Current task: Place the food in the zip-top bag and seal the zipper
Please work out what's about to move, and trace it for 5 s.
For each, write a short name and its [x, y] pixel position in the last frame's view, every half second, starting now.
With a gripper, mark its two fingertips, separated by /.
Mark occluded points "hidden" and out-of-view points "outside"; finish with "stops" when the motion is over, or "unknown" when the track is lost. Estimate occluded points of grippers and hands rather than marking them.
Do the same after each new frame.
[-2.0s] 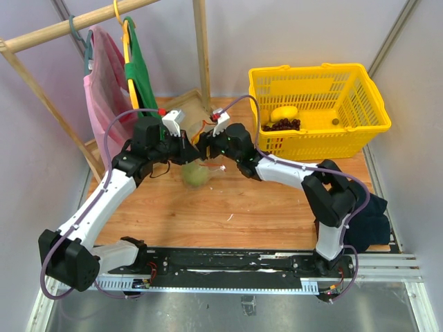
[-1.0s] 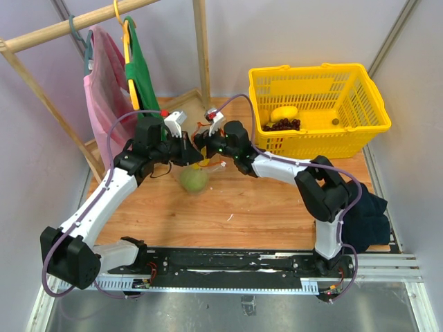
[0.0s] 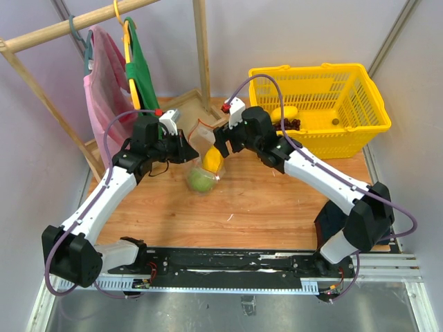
clear zip-top bag with orange zipper: [206, 156] [206, 156] [208, 152] [210, 151] [210, 152] [211, 152] [211, 153] [211, 153] [208, 151] [208, 175] [200, 168]
green cabbage: [201, 180] [201, 180] [209, 177] [216, 173] [221, 167] [222, 167] [222, 168] [222, 168] [223, 170] [219, 199] [212, 188]
yellow bell pepper: [213, 160] [213, 160] [213, 159] [212, 160] [211, 165] [211, 166] [212, 166] [212, 166] [213, 167] [206, 176] [190, 176]
robot's right gripper: [215, 144]/[232, 132] [220, 153]/[235, 146] [224, 151]/[224, 151] [221, 134]/[222, 134] [219, 141]/[220, 141] [228, 131]/[232, 129] [236, 167]/[249, 152] [225, 186]/[235, 166] [220, 176]/[221, 174] [219, 155]/[219, 155] [220, 160]/[220, 160]

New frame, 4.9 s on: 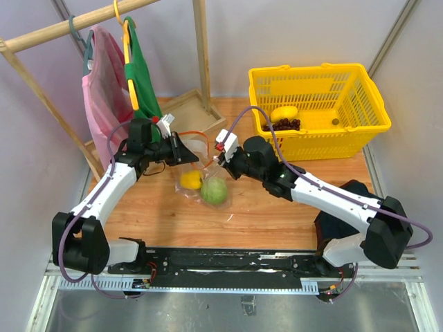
clear zip-top bag with orange zipper: [201, 172] [198, 160] [196, 152] [198, 155] [201, 158] [205, 160] stops
green cabbage: [214, 190] [206, 181] [200, 175] [200, 176] stops
yellow bell pepper: [191, 180] [186, 166] [184, 156] [188, 157] [194, 156] [198, 155] [201, 155] [201, 155] [200, 155] stops
bunch of dark purple grapes: [282, 127] [282, 127] [282, 127] [282, 127] [282, 127] [282, 127] [282, 127] [280, 125] [280, 123] [291, 106] [302, 90]
green shirt on yellow hanger: [143, 80] [147, 83] [151, 84] [158, 78] [163, 75] stops
robot's left gripper: [198, 158]/[198, 158] [193, 148]/[193, 148] [194, 141]/[194, 141] [199, 155]/[199, 155] [201, 159]/[201, 159] [206, 162]/[206, 162] [208, 164]/[208, 164] [208, 163]/[208, 163] [207, 162]/[207, 162] stops
robot's right gripper: [218, 162]/[218, 162] [221, 163]/[227, 154] [232, 158]/[246, 141] [260, 129]/[281, 115] [288, 108]/[312, 101] [283, 119]/[303, 111] [283, 132]/[300, 125] [286, 135]/[292, 133] [293, 125]/[294, 125] [304, 112]/[305, 112] [313, 93]/[314, 93]

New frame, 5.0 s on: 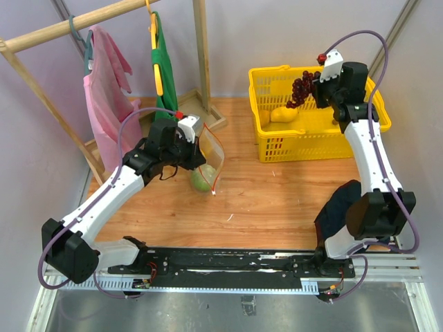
green cabbage: [203, 178] [203, 178] [203, 178] [203, 178] [203, 178] [203, 179] [203, 180] [203, 183] [203, 184] [204, 184] [213, 183]
yellow bell pepper: [197, 155] [196, 156] [196, 156] [196, 156] [196, 156] [196, 156] [196, 159] [195, 163] [196, 163] [197, 163] [207, 160]
bunch of dark purple grapes: [302, 89] [281, 88] [247, 110] [217, 129] [214, 146] [218, 152] [213, 154] [214, 158] [213, 160] [213, 161] [214, 163]
robot's right gripper: [313, 93]/[314, 92] [290, 87]/[291, 86] [255, 106]/[256, 105] [225, 128]/[225, 127] [219, 146]/[220, 146] [227, 151]/[228, 151] [213, 154]/[214, 153] [206, 155]/[209, 151] [207, 151]/[215, 138] [220, 153]/[230, 141] [226, 149]/[226, 148]

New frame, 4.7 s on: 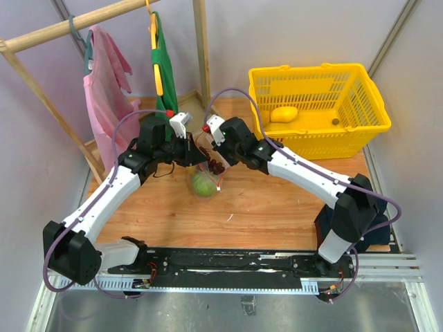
clear zip-top bag with orange zipper: [208, 165] [215, 160] [219, 158] [214, 159] [212, 160] stops
green cabbage: [204, 183] [218, 182] [226, 181] stops
yellow bell pepper: [198, 163] [212, 159] [220, 156] [214, 160] [211, 163] stops
bunch of dark purple grapes: [213, 162] [214, 164] [215, 166] [212, 167] [209, 168] [208, 169] stops
cluster of small red tomatoes: hidden hidden hidden hidden hidden hidden hidden [272, 132] [271, 128] [275, 127] [283, 129]
robot's right gripper: [225, 154]/[227, 152] [227, 142]/[227, 141] [235, 138]/[235, 138] [235, 138]/[243, 128] [275, 108]/[292, 97] [284, 121]/[297, 112] [275, 139]/[285, 130] [277, 146]/[288, 138] [275, 141]/[287, 133] [276, 138]/[284, 132] [289, 135]/[295, 132]

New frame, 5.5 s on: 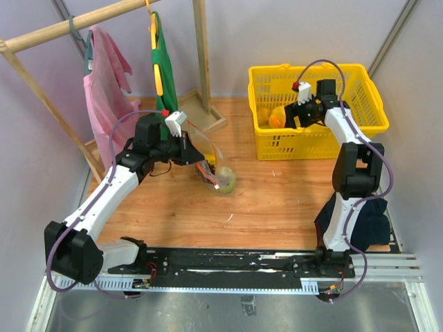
clear zip-top bag with orange zipper: [210, 160] [210, 160] [210, 160] [210, 160] [211, 160] [211, 161] [215, 162] [216, 163] [216, 166] [219, 170] [219, 168]
green cabbage: [223, 181] [223, 181] [223, 181] [223, 181] [220, 182] [214, 187] [217, 189] stops
yellow bell pepper: [208, 163] [208, 163] [208, 163] [208, 163] [205, 164] [197, 165] [199, 166] [202, 167] [203, 168] stops
bunch of dark purple grapes: [207, 172] [207, 172] [207, 172] [207, 172] [207, 172] [207, 173] [212, 173] [214, 174] stops
orange mango: [277, 122] [278, 122] [284, 118] [292, 113] [293, 108] [285, 104] [261, 114] [238, 133] [224, 148] [224, 157] [223, 159]
robot's left gripper: [204, 157]/[204, 157] [204, 157]/[204, 157] [204, 157]/[204, 157] [204, 157]/[204, 157] [204, 158]/[204, 158] [207, 154]/[207, 154] [215, 152]/[215, 152] [218, 151]/[218, 151] [217, 157]/[217, 157] stops
robot's right gripper: [286, 128]/[301, 120] [274, 128]/[289, 121] [271, 127]/[283, 122] [277, 120]/[288, 115] [288, 100]/[302, 95] [283, 91]/[299, 88] [248, 112]/[261, 108] [217, 127]/[228, 123] [212, 148]/[223, 145] [210, 154]/[225, 149] [214, 148]/[231, 138]

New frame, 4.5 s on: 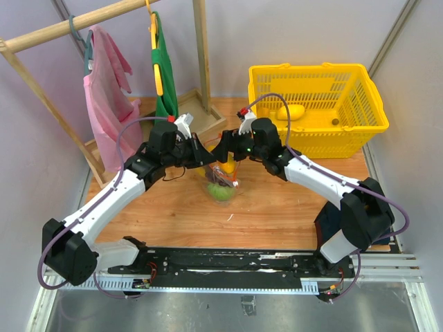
yellow bell pepper: [205, 168] [205, 168] [206, 168] [211, 167] [217, 166] stops
orange mango: [224, 158] [223, 159] [222, 160] [226, 163] [230, 166] stops
robot's left gripper: [216, 159]/[216, 159] [216, 160]/[216, 160] [216, 160]/[216, 160] [215, 161]/[215, 161] [209, 163]/[209, 163] [208, 163]/[208, 163] [210, 161]/[210, 161] stops
robot's right gripper: [210, 154]/[225, 149] [215, 147]/[232, 137] [229, 154]/[237, 149] [232, 148]/[232, 148] [235, 146]/[236, 146] [235, 146]/[241, 141] [254, 116]/[273, 102] [282, 117]/[301, 108] [275, 136]/[290, 127] [278, 135]/[279, 135] [288, 118]/[289, 117]

